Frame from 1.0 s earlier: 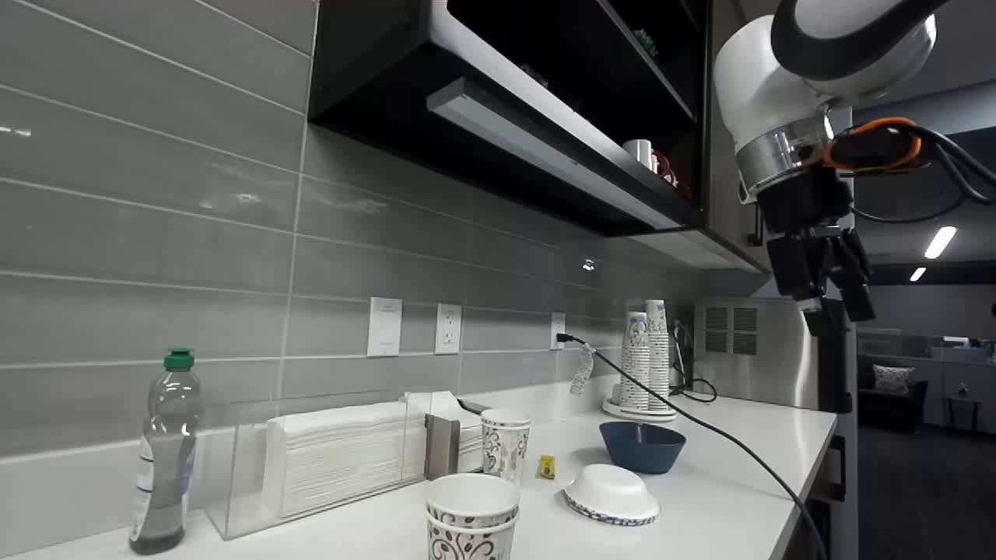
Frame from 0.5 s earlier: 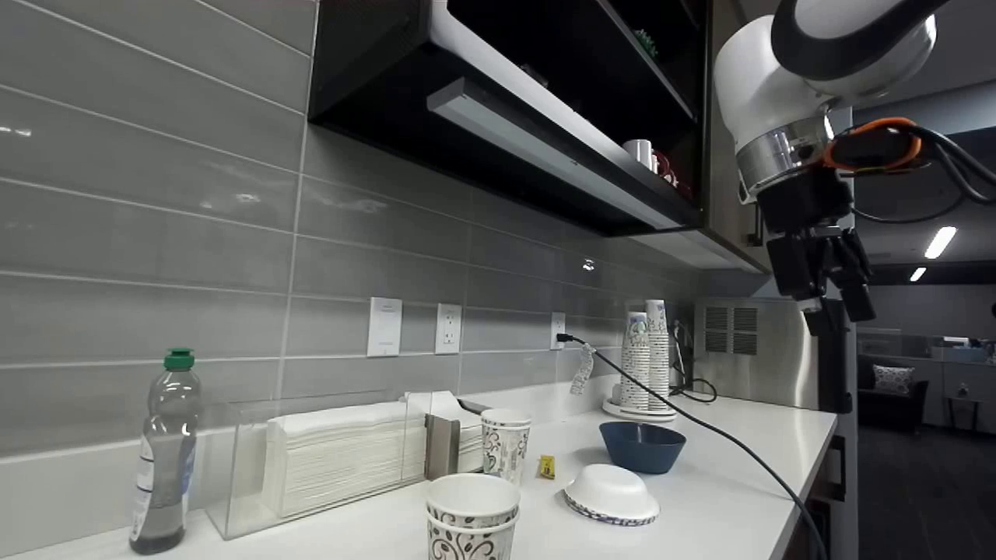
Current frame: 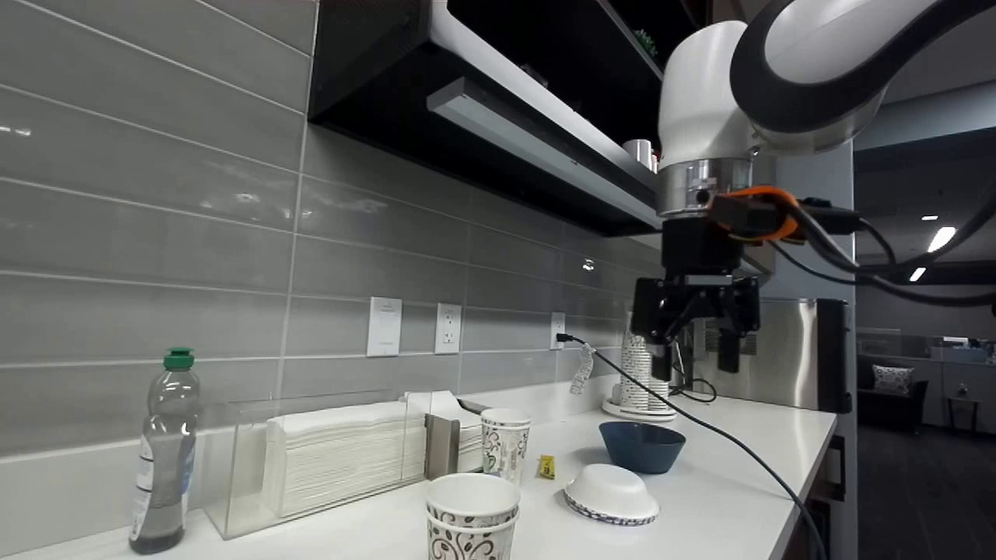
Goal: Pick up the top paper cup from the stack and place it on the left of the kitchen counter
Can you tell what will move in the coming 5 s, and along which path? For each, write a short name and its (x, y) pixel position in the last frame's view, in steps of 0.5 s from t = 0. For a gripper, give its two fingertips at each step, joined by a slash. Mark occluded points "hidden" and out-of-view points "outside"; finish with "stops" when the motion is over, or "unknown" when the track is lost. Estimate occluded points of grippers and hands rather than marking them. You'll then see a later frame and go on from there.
patterned paper cup: (472, 548) (472, 548) (472, 548) (471, 547) (465, 546) (465, 543) (471, 502) (479, 454) (526, 364) (584, 398) (609, 446)
gripper: (731, 367)/(669, 375) (643, 449)/(571, 460) (575, 474)/(498, 476) (539, 490)/(488, 492) (512, 490)/(505, 490) (510, 488)/(507, 488) (512, 460)/(509, 460) (520, 396)/(518, 396) (564, 304)/(562, 303) (620, 353)/(618, 353) (644, 408)/(642, 408)

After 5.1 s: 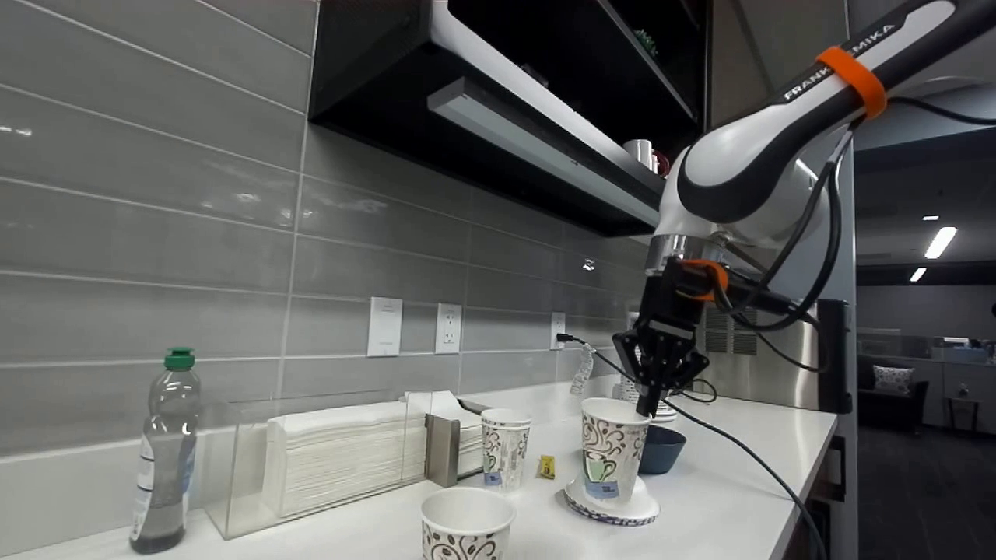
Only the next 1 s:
patterned paper cup: (612, 453) (614, 476) (616, 496)
gripper: (646, 415)/(644, 414) (652, 453)/(650, 452) (660, 464)/(640, 459)

